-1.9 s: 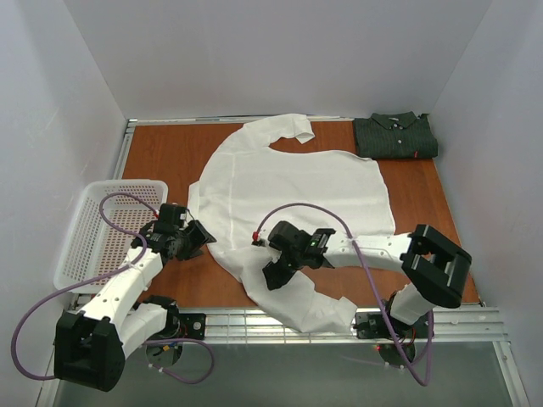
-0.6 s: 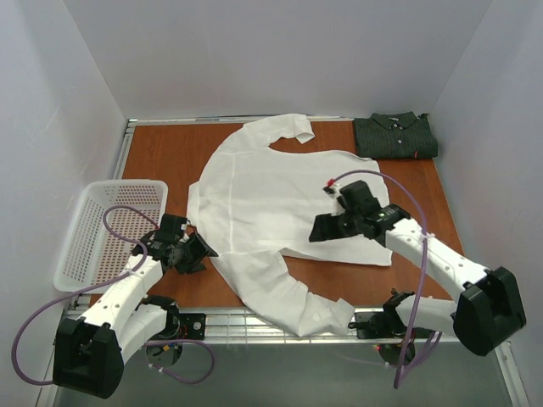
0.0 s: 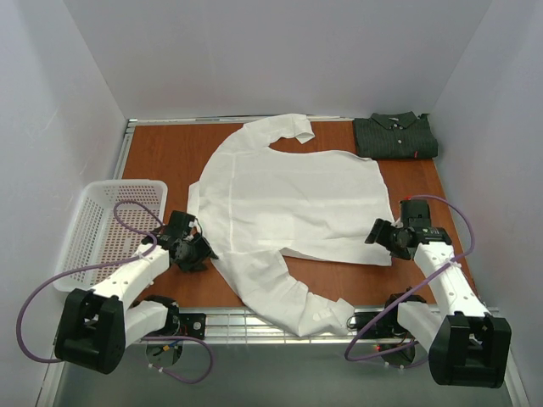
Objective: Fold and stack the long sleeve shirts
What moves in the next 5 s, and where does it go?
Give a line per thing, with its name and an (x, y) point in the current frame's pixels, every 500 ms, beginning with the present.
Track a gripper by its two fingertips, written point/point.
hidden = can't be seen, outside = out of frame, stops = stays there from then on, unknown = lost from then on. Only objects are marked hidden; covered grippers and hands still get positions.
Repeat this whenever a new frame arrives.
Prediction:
left gripper: (218, 258)/(207, 269) (218, 255)/(211, 262) (216, 256)/(212, 259) (214, 256)/(211, 259) (212, 249)/(210, 251) (213, 241)/(210, 243) (214, 233)/(211, 235) (215, 230)/(212, 233) (214, 227)/(212, 231) (214, 221)/(208, 228) (215, 211)/(204, 224)
right gripper: (365, 242)/(374, 226) (372, 244)/(380, 231) (376, 253)/(378, 244) (383, 259)/(378, 249) (389, 242)/(384, 234) (387, 225)/(383, 216) (382, 214)/(378, 203) (379, 199)/(381, 189) (372, 210)/(368, 202) (360, 219)/(350, 213) (347, 214)/(338, 209)

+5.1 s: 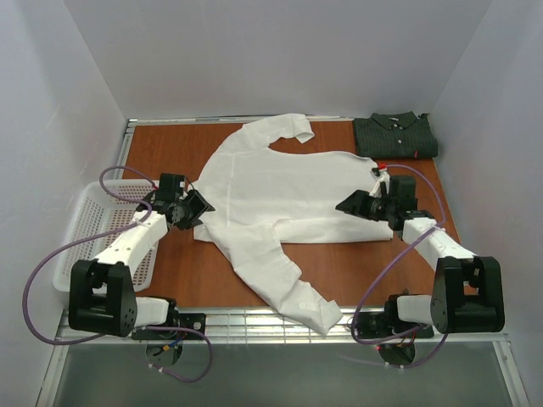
white long sleeve shirt: (285, 209) (285, 209) (285, 209) (285, 202) (286, 193) stops
right gripper: (344, 213)/(335, 208) (298, 272)/(297, 257) (293, 309)/(279, 296) (294, 260)/(279, 246) (294, 192)/(283, 175) (293, 204)/(282, 184) (288, 262)/(277, 243) (284, 262)/(276, 245) (281, 248)/(274, 235) (277, 233)/(272, 226) (275, 211)/(271, 207)

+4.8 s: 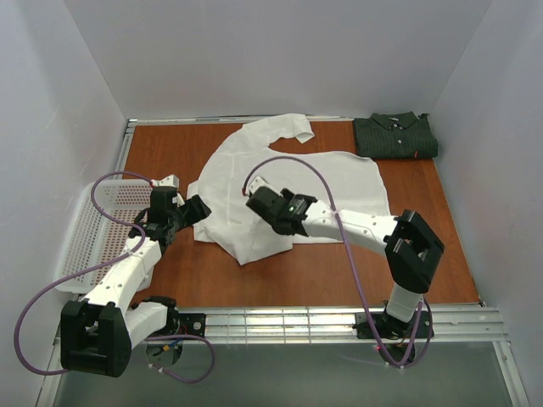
left gripper: (211, 211)/(200, 220) (217, 213)/(204, 223) (222, 215)/(208, 227) (228, 216)/(212, 229) (231, 213)/(217, 228) (224, 214)/(214, 227) (223, 216)/(215, 229) stops
right gripper: (275, 225)/(271, 220) (275, 190)/(271, 186) (274, 155)/(272, 151) (275, 128)/(273, 124) (283, 137)/(280, 133) (307, 170)/(305, 166) (334, 202)/(332, 197) (360, 206)/(357, 201) (386, 211)/(371, 197) (351, 215)/(353, 196) (363, 220)/(369, 213)

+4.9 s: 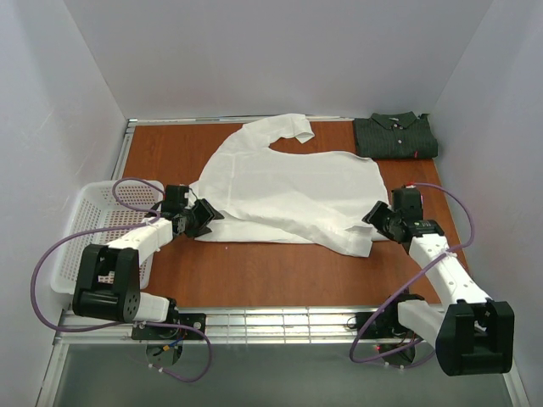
left gripper: (224, 218)/(212, 231) (224, 219)/(212, 232) (224, 221)/(212, 234) (224, 222)/(211, 236) (223, 223)/(211, 236) (223, 219)/(209, 234) (239, 204)/(227, 216) (254, 200)/(245, 209) (239, 212)/(232, 220) (269, 194)/(258, 203) (272, 211)/(263, 219)
right gripper: (362, 220)/(369, 214) (366, 215)/(371, 209) (369, 209)/(373, 204) (372, 203)/(375, 199) (369, 195)/(372, 191) (366, 187)/(372, 178) (333, 186)/(342, 176) (284, 195)/(295, 187) (305, 207)/(316, 199) (306, 199)/(316, 191) (324, 211)/(334, 203)

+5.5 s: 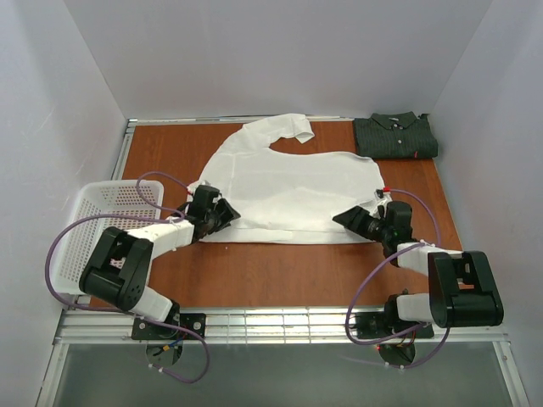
white long sleeve shirt: (287, 191) (287, 192) (287, 192) (287, 192) (295, 206) (300, 214) (300, 214) (296, 223) (294, 229) stops
left gripper: (240, 216)/(231, 225) (223, 224)/(215, 235) (219, 226)/(212, 237) (216, 229)/(209, 240) (215, 243)/(207, 255) (221, 229)/(210, 241) (226, 219)/(214, 230) (220, 226)/(205, 238) (224, 200)/(215, 213) (239, 158)/(240, 171) (241, 160)/(239, 174)
right gripper: (333, 220)/(344, 212) (359, 224)/(370, 218) (339, 227)/(343, 213) (318, 230)/(316, 209) (326, 247)/(325, 224) (326, 240)/(325, 216) (319, 237)/(314, 215) (317, 248)/(310, 226) (341, 221)/(337, 202) (382, 176)/(385, 161) (376, 176)/(380, 161)

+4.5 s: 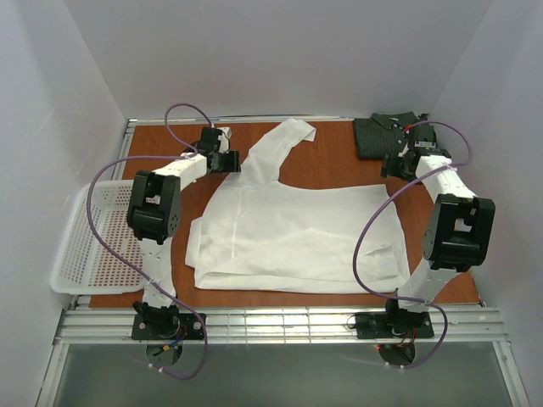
white long sleeve shirt: (294, 229) (294, 229) (294, 229) (294, 229) (294, 229) (294, 229) (292, 230) (291, 233) (290, 237) (289, 241) (288, 246)
left gripper: (239, 158)/(240, 171) (241, 160)/(239, 174) (242, 162)/(238, 176) (242, 163)/(238, 177) (241, 164)/(237, 178) (240, 172)/(236, 179) (231, 176)/(229, 180) (222, 187)/(220, 191) (221, 199)/(217, 204) (223, 210)/(214, 217) (226, 222)/(212, 231)
right gripper: (382, 176)/(385, 161) (376, 176)/(380, 161) (371, 176)/(375, 161) (370, 183)/(373, 168) (369, 188)/(371, 175) (375, 188)/(374, 180) (378, 191)/(378, 186) (383, 193)/(382, 187) (381, 201)/(379, 194) (378, 212)/(374, 204) (375, 223)/(369, 214)

